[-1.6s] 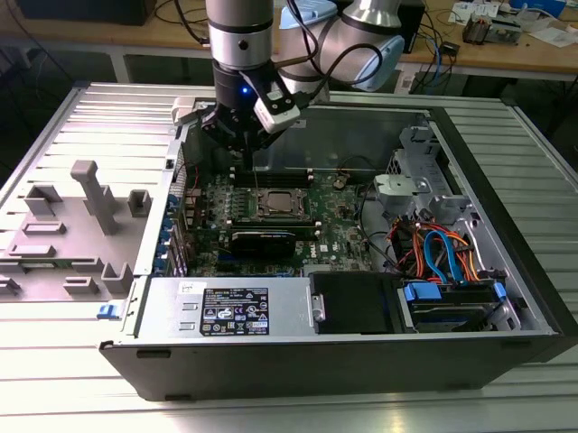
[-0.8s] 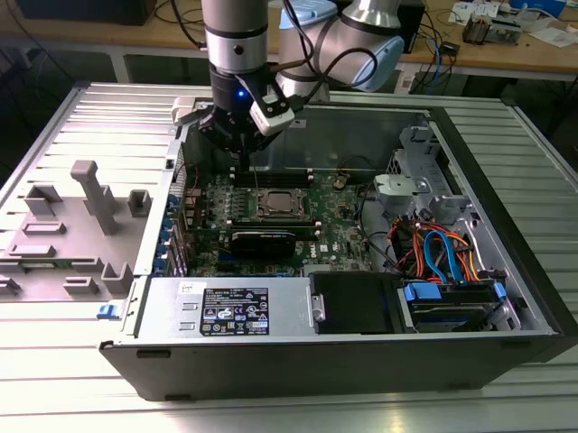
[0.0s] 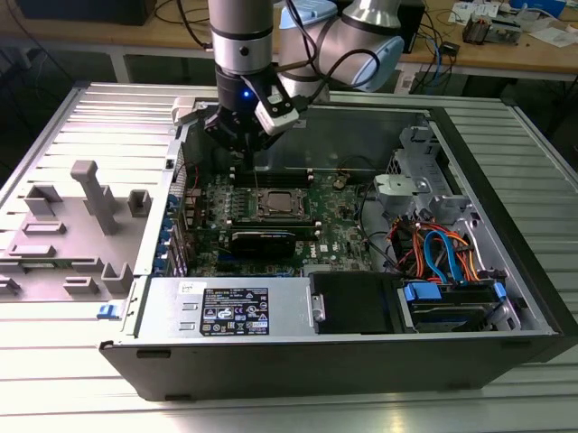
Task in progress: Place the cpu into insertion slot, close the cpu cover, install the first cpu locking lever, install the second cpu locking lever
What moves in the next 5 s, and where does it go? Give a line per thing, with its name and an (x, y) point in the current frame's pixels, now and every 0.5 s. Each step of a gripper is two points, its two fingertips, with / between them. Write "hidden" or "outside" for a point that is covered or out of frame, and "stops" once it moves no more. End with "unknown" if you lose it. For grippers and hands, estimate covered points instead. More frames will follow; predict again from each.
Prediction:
metal cpu locking lever: (256, 180) (257, 180) (257, 180) (257, 180) (260, 180) (264, 180) (267, 180) (271, 180) stops
gripper: (249, 167)/(248, 167) (250, 167)/(249, 167) (247, 167)/(247, 167) (250, 166)/(250, 166) (256, 166)/(256, 166) (259, 166)/(259, 166) (260, 166)/(260, 166) stops

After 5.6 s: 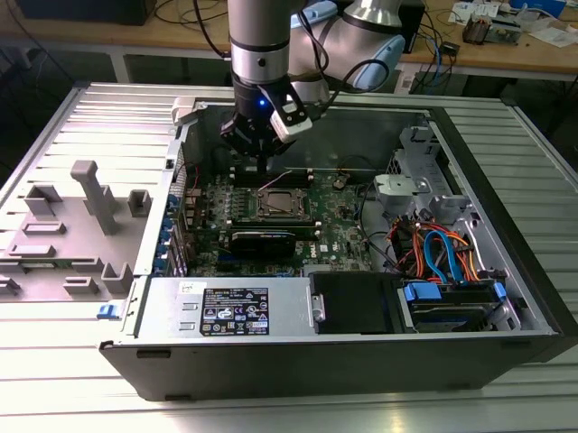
gripper: (262, 171)/(262, 171) (262, 172)/(261, 172) (262, 172)/(261, 172) (262, 172)/(261, 172) (262, 173)/(261, 173) (262, 173)/(261, 173) (262, 174)/(261, 174) (262, 174)/(261, 174) (263, 176)/(262, 176) (266, 178)/(266, 178) (273, 180)/(273, 180)

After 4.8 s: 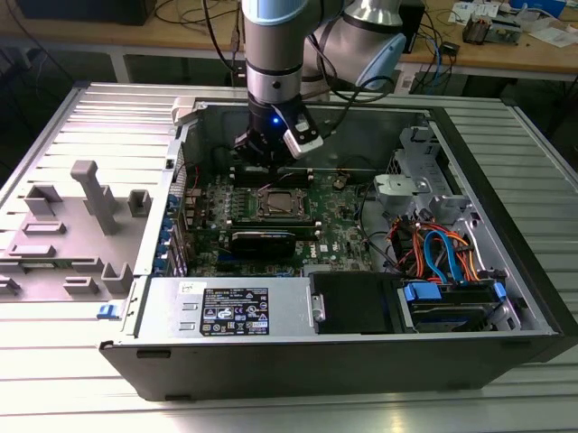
gripper: (272, 180)/(271, 180) (275, 180)/(275, 180) (280, 181)/(280, 181) (283, 181)/(283, 181) (286, 183)/(285, 183) stops

